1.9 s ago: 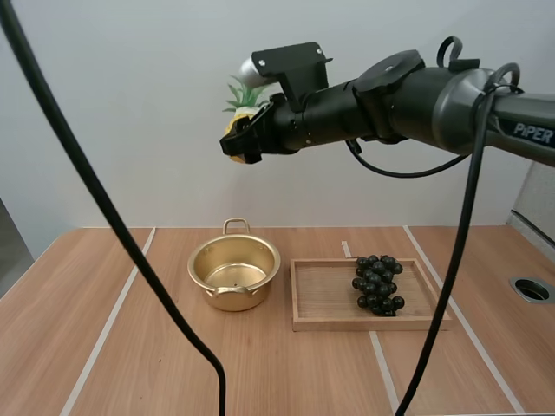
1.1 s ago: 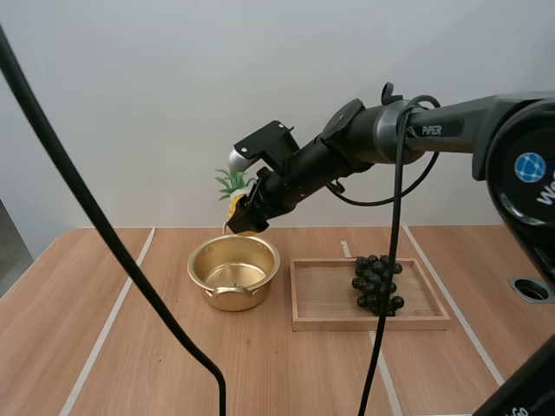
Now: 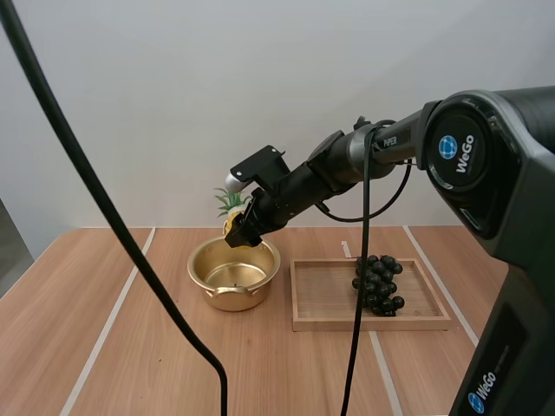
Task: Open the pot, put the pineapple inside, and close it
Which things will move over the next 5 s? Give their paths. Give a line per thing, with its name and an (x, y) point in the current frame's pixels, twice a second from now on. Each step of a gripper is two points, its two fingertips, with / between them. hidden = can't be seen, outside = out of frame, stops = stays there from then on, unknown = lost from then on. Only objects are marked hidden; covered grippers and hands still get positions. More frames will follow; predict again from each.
toy pineapple: (238, 221) (238, 226) (239, 232) (240, 235) (241, 238) (242, 242) (244, 244) (234, 253) (227, 263) stops
right gripper: (235, 224)/(255, 222) (235, 230)/(256, 227) (236, 235)/(257, 232) (236, 237)/(257, 235) (237, 240)/(258, 238) (239, 244)/(260, 241) (239, 244)/(262, 242) (239, 242)/(268, 239) (240, 242)/(270, 239) (261, 199)/(297, 194) (292, 133)/(341, 124)

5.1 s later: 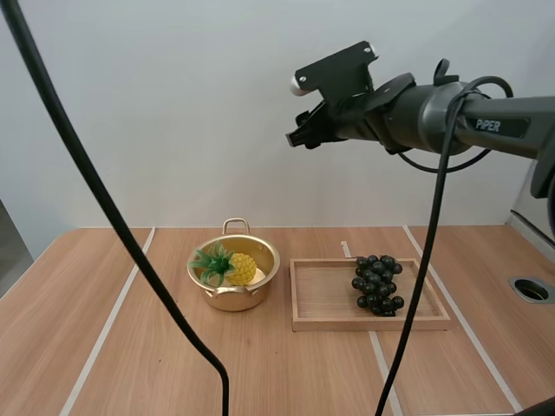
right gripper: (298, 120)/(349, 110) (329, 94)/(384, 89) (359, 68)/(418, 67) (372, 57)/(433, 59) (389, 59)/(417, 60) (400, 60)/(407, 60) (404, 86)/(409, 86) (406, 95)/(411, 95) (406, 104)/(410, 104) stops

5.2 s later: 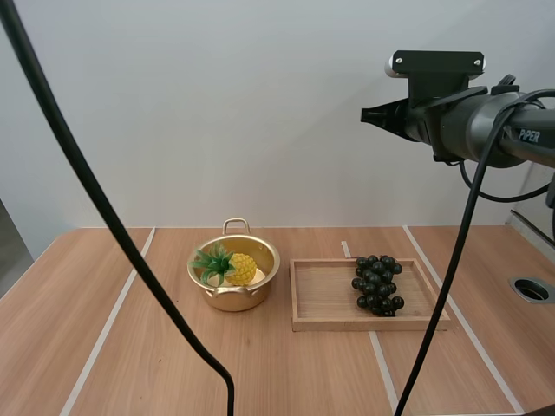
gold pot lid with black knob: hidden hidden hidden hidden hidden hidden hidden hidden (179, 16) (198, 71) (223, 135)
left gripper: outside outside outside outside outside outside outside outside (172, 3)/(190, 9) (192, 60)/(208, 65) (217, 126)/(230, 130)
right gripper: (406, 107)/(410, 107) (415, 85)/(419, 85) (414, 97)/(418, 97) (414, 104)/(418, 104) (414, 104)/(418, 104) (414, 104)/(418, 104) (414, 103)/(419, 103) (419, 94)/(423, 94) (421, 88)/(426, 88) stops

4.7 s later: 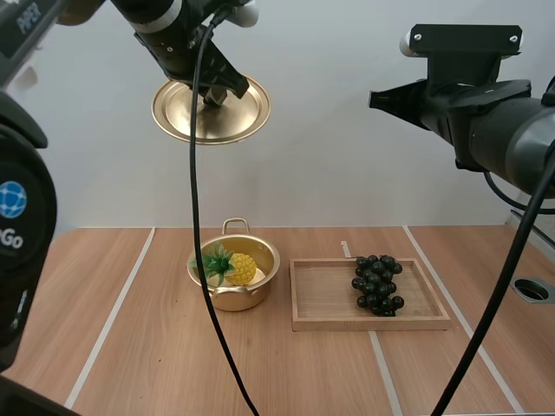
gold pot lid with black knob: (211, 107) (231, 153) (236, 204) (240, 246) (233, 254) (235, 257) (239, 257) (235, 258) stops
left gripper: (206, 98)/(219, 102) (225, 145)/(238, 148) (232, 195)/(243, 199) (235, 237)/(247, 241) (228, 246)/(240, 250) (230, 250)/(242, 254) (234, 251)/(245, 255) (230, 252)/(241, 256) (223, 252)/(238, 260) (218, 248)/(238, 262) (217, 180)/(237, 192)

